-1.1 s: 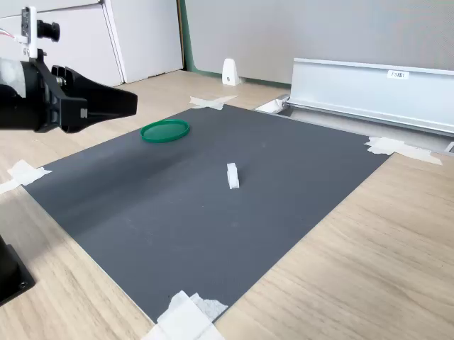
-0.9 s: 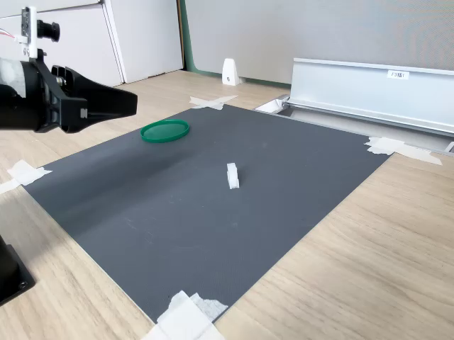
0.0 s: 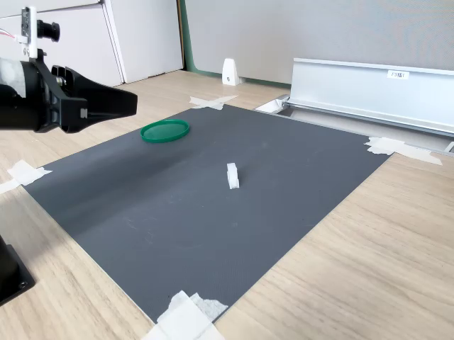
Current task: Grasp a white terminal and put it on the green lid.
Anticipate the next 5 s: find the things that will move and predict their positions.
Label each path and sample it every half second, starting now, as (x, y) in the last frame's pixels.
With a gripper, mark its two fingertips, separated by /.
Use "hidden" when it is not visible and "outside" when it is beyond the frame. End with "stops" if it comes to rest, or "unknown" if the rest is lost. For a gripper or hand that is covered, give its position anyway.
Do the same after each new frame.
white terminal: (233, 176) (233, 176) (233, 176) (233, 176) (233, 176) (233, 176) (233, 176) (233, 176) (233, 176) (233, 176) (226, 162)
gripper: (128, 101)/(128, 101) (127, 101)/(127, 101) (138, 88)/(138, 88) (138, 82)/(138, 82) (140, 105)/(148, 106) (146, 104)/(191, 107) (186, 124)/(238, 131) (208, 152)/(260, 163) (213, 167)/(253, 179) (220, 174)/(246, 182) (223, 170)/(240, 175)

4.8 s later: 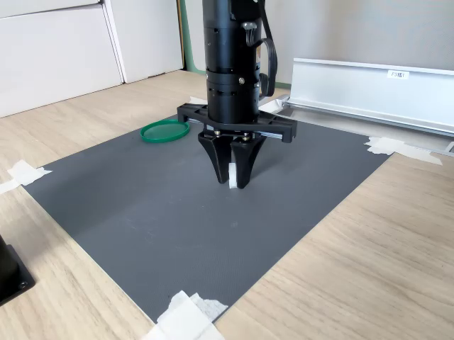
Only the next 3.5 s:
white terminal: (233, 176) (211, 144) (171, 121) (165, 117) (170, 123) stops
gripper: (226, 175)/(242, 180) (190, 133)/(207, 135) (153, 116)/(167, 117) (159, 118)/(172, 118) (147, 118)/(183, 118) (160, 93)/(195, 91) (208, 19)/(214, 19) outside

